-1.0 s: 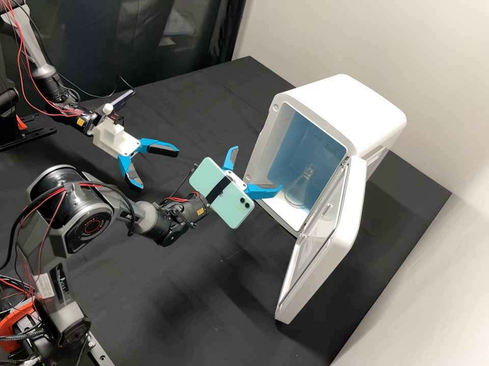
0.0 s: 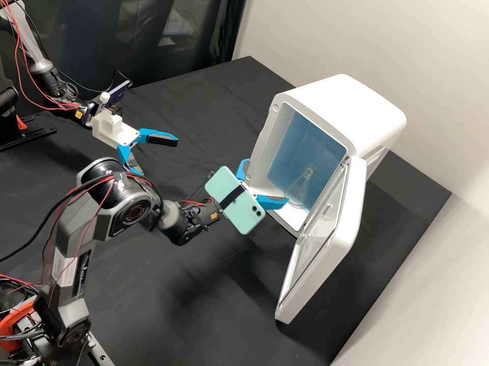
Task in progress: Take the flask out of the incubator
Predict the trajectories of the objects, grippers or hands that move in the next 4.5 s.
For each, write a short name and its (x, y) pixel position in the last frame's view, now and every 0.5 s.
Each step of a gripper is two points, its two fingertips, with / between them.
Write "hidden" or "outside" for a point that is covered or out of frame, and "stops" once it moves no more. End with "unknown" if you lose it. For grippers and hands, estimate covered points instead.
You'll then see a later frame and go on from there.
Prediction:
right gripper: (251, 159)/(289, 200) (259, 159)/(296, 198) (268, 159)/(303, 195) (277, 158)/(310, 193) (284, 157)/(316, 192) (292, 156)/(322, 190) (295, 159)/(322, 191) (298, 166)/(320, 191) (305, 176)/(317, 191) (307, 180)/(316, 190)

